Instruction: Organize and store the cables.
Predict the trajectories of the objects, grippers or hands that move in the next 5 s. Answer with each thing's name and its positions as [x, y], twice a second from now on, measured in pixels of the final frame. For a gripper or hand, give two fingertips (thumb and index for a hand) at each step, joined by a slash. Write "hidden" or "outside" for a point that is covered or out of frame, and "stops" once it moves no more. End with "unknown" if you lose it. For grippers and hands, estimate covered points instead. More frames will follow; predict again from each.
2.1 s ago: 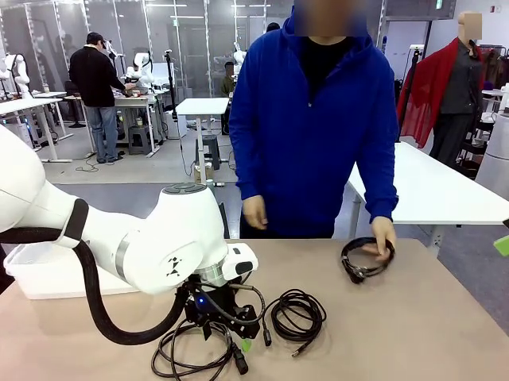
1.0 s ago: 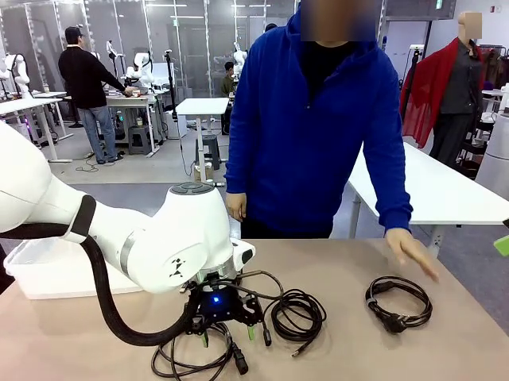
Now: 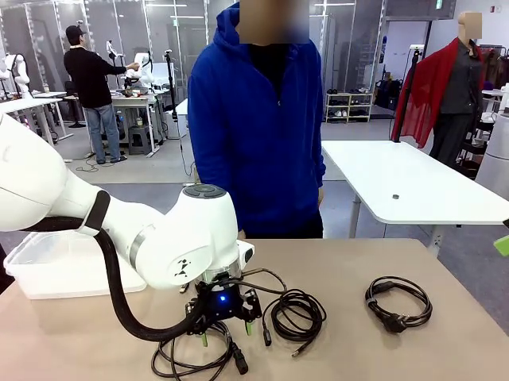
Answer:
loosely coiled black power cord: [199, 349] [199, 349] [198, 349] [196, 350] [189, 343] [167, 320] [156, 308] [154, 308] [147, 300] [112, 263] [80, 234]
coiled black USB cable: [297, 318] [297, 318] [297, 318] [296, 318] [299, 306] [313, 257] [314, 223] [310, 179] [319, 162] [311, 161] [296, 167]
hand on the left: [244, 237]/[241, 244] [245, 239]/[241, 246] [256, 233]/[252, 240] [245, 216]/[242, 222] [246, 199]/[243, 204] outside outside [262, 217]/[261, 226] [304, 162]/[309, 183] [305, 155]/[315, 171] [286, 159]/[291, 173]
hand on the right: [319, 203]/[317, 210] [326, 214]/[325, 219] [331, 229]/[332, 237] [312, 251]/[321, 264] [297, 278]/[303, 295] [306, 243]/[310, 250] [312, 210]/[311, 216] [321, 167]/[307, 173] [334, 145]/[317, 162] [335, 144]/[323, 168] [316, 165]/[303, 175]
robot's left gripper: [249, 331]/[208, 341] [243, 337]/[213, 345] [234, 344]/[224, 347] [232, 345]/[228, 346] [227, 338]/[222, 339] [208, 317]/[203, 317] [193, 305]/[187, 304] [192, 306]/[186, 306] [190, 301]/[185, 301] [148, 263]/[143, 262] [103, 230]/[99, 228]

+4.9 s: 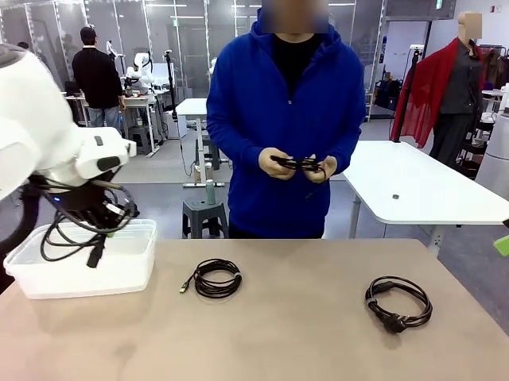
loosely coiled black power cord: [83, 234] [69, 234] [56, 233] [51, 234] [60, 226] [68, 233] [72, 243] [75, 248] [79, 256] stops
coiled black USB cable: [299, 166] [283, 171] [266, 176] [272, 182] [280, 178] [280, 175] [278, 179] [276, 182] [275, 182] [277, 181] [280, 179]
hand on the left: [289, 158]/[294, 171] [274, 162]/[280, 177] [259, 167]/[266, 183] [270, 177]/[270, 188] [285, 168]/[281, 184] [276, 167]/[282, 181] [268, 174]/[276, 183] [268, 179]/[270, 188] [269, 178]/[274, 191] [271, 172]/[278, 187] [283, 172]/[281, 183]
hand on the right: [320, 164]/[307, 174] [299, 168]/[289, 179] [279, 171]/[271, 183] [282, 183]/[277, 187] [284, 182]/[286, 187] [292, 179]/[288, 183] [294, 179]/[288, 187] [286, 177]/[279, 189] [285, 178]/[279, 187] [282, 178]/[280, 183] [285, 178]/[284, 183]
robot's left gripper: [111, 232]/[106, 230] [79, 231]/[75, 230] [81, 233]/[77, 231] [76, 233]/[72, 232] [83, 227]/[79, 226] [88, 233]/[84, 232] [95, 245]/[91, 244] [98, 252]/[95, 251] [100, 262]/[87, 259] [102, 258]/[80, 252] [96, 245]/[66, 238]

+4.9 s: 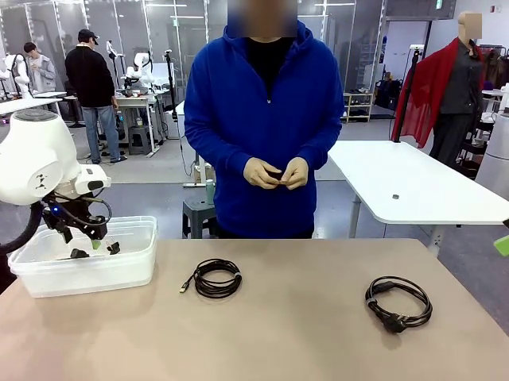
coiled black USB cable: [278, 179] [289, 178] [303, 175] [306, 183] [308, 184] [295, 181] [270, 172] [251, 164] [262, 163] [264, 159] [263, 157]
hand on the left: [281, 171]/[279, 183] [290, 174]/[289, 183] [305, 175]/[303, 184] [315, 190]/[310, 197] [315, 192]/[311, 198] [293, 189]/[292, 194] [260, 183]/[268, 185] [232, 176]/[250, 174] [252, 164]/[255, 174] [263, 148]/[264, 149] [262, 147]/[264, 143]
hand on the right: [283, 180]/[281, 183] [293, 172]/[295, 181] [305, 164]/[310, 179] [370, 182]/[378, 187] [389, 194]/[397, 196] [343, 190]/[342, 196] [293, 165]/[292, 171] [259, 144]/[260, 149] [272, 147]/[273, 153] [268, 141]/[269, 146] [268, 140]/[268, 144]
robot's left gripper: [99, 247]/[68, 239] [97, 247]/[66, 241] [100, 247]/[69, 242] [100, 247]/[68, 242] [100, 247]/[68, 242] [100, 247]/[69, 242] [103, 238]/[74, 230] [97, 235]/[71, 225] [80, 238]/[57, 225] [57, 246]/[41, 233] [54, 244]/[39, 231]

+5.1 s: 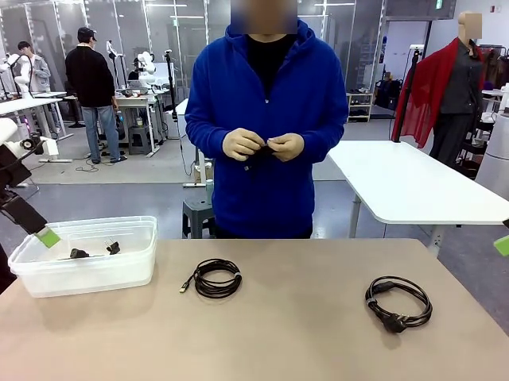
coiled black USB cable: [262, 156] [266, 156] [266, 159] [265, 161] [265, 162] [265, 162] [265, 160] [263, 158] [266, 162] stops
hand on the left: [261, 148]/[264, 144] [262, 148]/[265, 144] [265, 152]/[270, 164] [264, 154]/[268, 160] [262, 156]/[267, 156] [262, 157]/[267, 152] [262, 156]/[266, 150] [258, 152]/[263, 147] [262, 156]/[266, 160] [263, 155]/[269, 158] [264, 153]/[270, 155]
hand on the right: [268, 141]/[269, 144] [271, 143]/[268, 159] [272, 149]/[268, 160] [272, 153]/[267, 163] [271, 157]/[267, 166] [272, 156]/[269, 164] [274, 152]/[270, 160] [270, 144]/[267, 152] [271, 152]/[269, 157] [274, 154]/[270, 160] [273, 152]/[268, 162]
robot's left gripper: [54, 244]/[39, 231] [50, 245]/[38, 230] [24, 253]/[21, 233] [18, 252]/[20, 234] [18, 243]/[15, 222] [26, 241]/[19, 222] stops
robot's right gripper: [506, 227]/[498, 248] [506, 227]/[498, 248] [506, 227]/[498, 248] [487, 231]/[472, 248] [457, 234]/[432, 247] [426, 246]/[398, 257] [411, 260]/[381, 270] [399, 270]/[367, 282] [393, 294]/[361, 304] [394, 300]/[362, 309] [383, 310]/[372, 313]

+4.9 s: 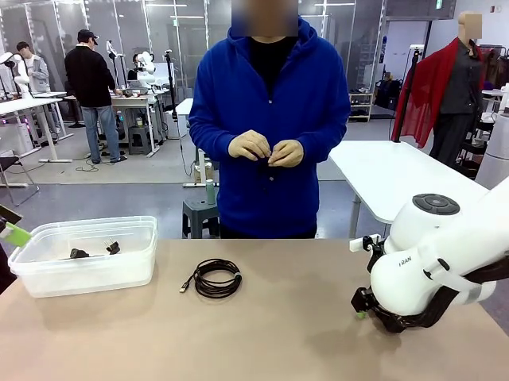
black power cord with grey strap: [398, 303] [398, 303] [401, 302] [403, 302] [406, 301] [409, 305] [404, 303] [391, 297] [346, 297] [304, 308] [278, 327]
coiled black USB cable: [269, 164] [268, 165] [268, 165] [269, 165] [269, 164] [269, 164] [270, 162] [272, 162] [271, 178] hidden [288, 183]
hand on the left: [264, 151]/[270, 155] [265, 162]/[270, 157] [266, 163]/[271, 157] [268, 165]/[272, 158] [270, 166]/[273, 158] [272, 162]/[272, 156] [274, 159]/[273, 157] [274, 156]/[276, 165] [262, 172]/[266, 178] outside [274, 179]/[275, 187]
hand on the right: [273, 152]/[269, 161] [273, 156]/[267, 164] [274, 155]/[269, 162] [274, 155]/[271, 161] [275, 155]/[273, 159] [277, 153]/[275, 158] [279, 154]/[277, 160] [281, 155]/[277, 163] [281, 163]/[274, 173] outside [296, 178]/[293, 187]
robot's right gripper: [388, 307]/[367, 313] [383, 308]/[371, 310] [380, 308]/[375, 309] [382, 308]/[377, 308] [394, 294]/[388, 295] [400, 294]/[394, 295] [399, 294]/[394, 295] [381, 282]/[375, 283] [332, 280]/[326, 282] [285, 296]/[279, 299] [251, 327]/[246, 330]

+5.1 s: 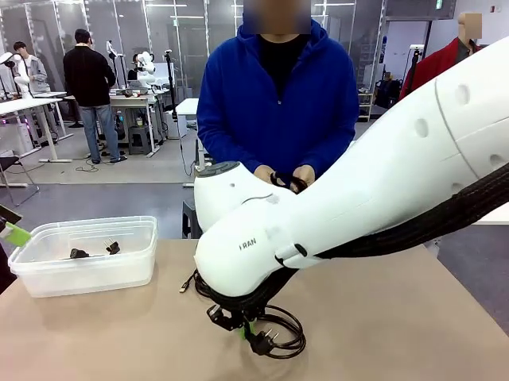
black power cord with grey strap: [274, 331] [270, 342] stops
coiled black USB cable: [288, 183] [292, 217] [322, 251] [352, 284] [364, 297] stops
hand on the left: [274, 179]/[275, 187] [276, 209]/[270, 215] outside outside outside outside [208, 241]/[203, 249] [219, 239]/[214, 248] [217, 237]/[212, 244] [231, 234]/[226, 240] [237, 233]/[233, 238]
hand on the right: [296, 178]/[293, 187] [317, 202]/[315, 213] [337, 235]/[346, 244] [358, 267]/[377, 276] [354, 260]/[372, 268] [335, 227]/[343, 233] [309, 205]/[309, 210] [310, 213]/[312, 221] [316, 228]/[315, 236] [323, 233]/[324, 240] [326, 235]/[328, 242]
robot's left gripper: [26, 241]/[19, 222] [26, 241]/[19, 222] [26, 241]/[19, 222] [26, 241]/[19, 222] [26, 241]/[19, 222] [26, 241]/[19, 222] [26, 241]/[19, 222] [26, 241]/[19, 222] [26, 241]/[19, 222] [26, 241]/[19, 222] [37, 243]/[27, 228]
robot's right gripper: [248, 332]/[242, 335] [244, 349]/[239, 352] [254, 335]/[223, 349] [258, 330]/[221, 345] [272, 301]/[234, 315] [341, 266]/[310, 279] [419, 244]/[396, 254] [488, 242]/[470, 255] outside outside outside

